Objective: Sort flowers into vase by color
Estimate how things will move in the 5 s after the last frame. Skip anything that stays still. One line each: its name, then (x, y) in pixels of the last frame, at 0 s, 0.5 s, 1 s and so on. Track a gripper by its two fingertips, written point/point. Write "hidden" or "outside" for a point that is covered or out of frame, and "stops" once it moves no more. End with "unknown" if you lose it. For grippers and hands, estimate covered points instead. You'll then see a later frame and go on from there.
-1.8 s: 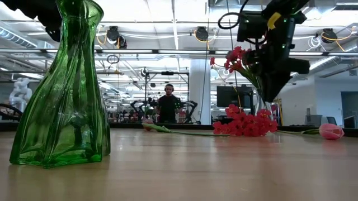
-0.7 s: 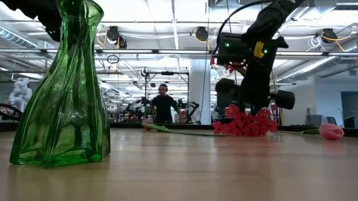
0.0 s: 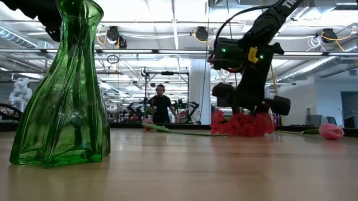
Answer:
red flower bunch: (243, 124) (222, 124) (207, 125) (193, 126) (187, 126) (204, 92) (228, 51) (251, 15) (276, 9) (284, 15) (276, 20)
pink tulip: (168, 130) (166, 130) (163, 130) stops
robot's left gripper: (82, 23)/(78, 15) (82, 23)/(78, 15) (82, 23)/(78, 15) (82, 22)/(78, 15) (82, 23)/(78, 15) (83, 23)/(79, 16) (84, 23)/(79, 16) (81, 21)/(76, 13) (89, 14)/(86, 6) (92, 12)/(89, 4) (93, 13)/(91, 6)
robot's right gripper: (248, 127)/(236, 123) (234, 129)/(223, 125) (196, 87)/(192, 86) (230, 132)/(221, 130) (224, 141)/(222, 141) (211, 111)/(211, 111) (203, 35)/(203, 35) (251, 26)/(251, 26) (278, 12)/(279, 12) (286, 27)/(286, 27) (276, 23)/(276, 23)

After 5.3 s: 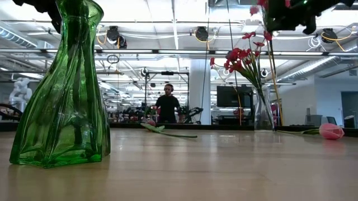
red flower bunch: (269, 20) (261, 42) (257, 57) (255, 64) (255, 64) (257, 64) (259, 65) stops
robot's right gripper: (268, 29)/(268, 29) (259, 49)/(259, 49) (256, 69)/(256, 69) (256, 76)/(256, 76) (253, 74)/(255, 76) (258, 73)/(261, 76) (271, 68)/(274, 71) (294, 82)/(299, 86) (287, 79)/(287, 80) (238, 65)/(238, 65) (260, 71)/(260, 71)

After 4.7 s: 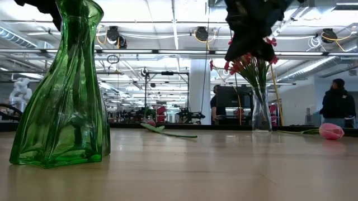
pink tulip: (321, 132) (321, 132) (321, 132) (321, 132) (322, 132) (308, 132) (268, 111) (228, 73) (195, 40) (165, 13) (137, 4)
robot's right gripper: (226, 60)/(226, 60) (308, 76)/(308, 76) (332, 95)/(332, 95) (338, 119)/(330, 119) (323, 125)/(311, 125) (321, 140)/(314, 139) (239, 102)/(239, 102) (200, 46)/(200, 46) outside outside outside

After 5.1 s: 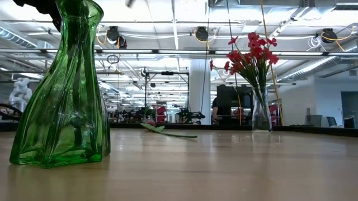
pink tulip: (130, 3) hidden hidden (80, 14) (77, 43) (73, 70) stops
robot's left gripper: (94, 15)/(92, 9) (94, 15)/(92, 9) (93, 19)/(91, 13) (93, 18)/(91, 13) (93, 18)/(91, 12) (93, 18)/(91, 13) (93, 18)/(91, 13) (93, 20)/(91, 15) (98, 30)/(99, 25) (116, 39)/(120, 34) (145, 70)/(149, 65)
robot's right gripper: outside outside outside outside outside outside outside outside (279, 63)/(282, 68) (275, 101)/(279, 106) (278, 81)/(280, 87)

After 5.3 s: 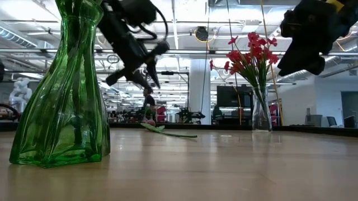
pink tulip: (161, 130) (161, 130) (161, 131) (179, 92) (203, 43) (210, 19) (206, 12) (205, 9) (208, 7) (217, 41) (229, 98)
robot's left gripper: (153, 89)/(159, 85) (157, 116)/(164, 114) (153, 134)/(160, 132) (161, 131)/(161, 131) (202, 58)/(202, 58) (213, 7)/(213, 7) outside outside outside (210, 5)/(210, 5) (164, 9)/(164, 9)
robot's right gripper: (278, 69)/(280, 76) (293, 75)/(291, 80) (299, 77)/(295, 81) (299, 77)/(295, 81) (275, 58)/(274, 64) outside/(246, 7) outside/(231, 4) outside/(222, 7) outside/(215, 5) (218, 14)/(218, 14) (233, 60)/(233, 60)

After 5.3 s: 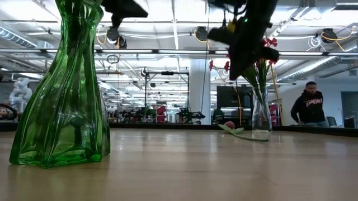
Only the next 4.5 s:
pink tulip: (237, 132) (237, 132) (236, 133) (234, 133) (231, 133) (231, 131) (234, 113) (234, 71) (266, 20) (281, 28)
robot's left gripper: (147, 16)/(147, 16) (132, 29)/(132, 29) (130, 29)/(130, 29) (130, 28)/(130, 28) (129, 35)/(129, 34) (115, 43)/(115, 43) (102, 40)/(101, 39) (93, 48)/(92, 47) (89, 49)/(89, 48) (89, 48)/(88, 48)
robot's right gripper: (232, 78)/(232, 78) (232, 109)/(239, 109) (229, 133)/(243, 132) (229, 135)/(230, 135) (235, 139)/(235, 139) (239, 136)/(239, 136) (237, 120)/(237, 120) (243, 75)/(243, 75) (262, 22)/(262, 22) (279, 22)/(279, 22)

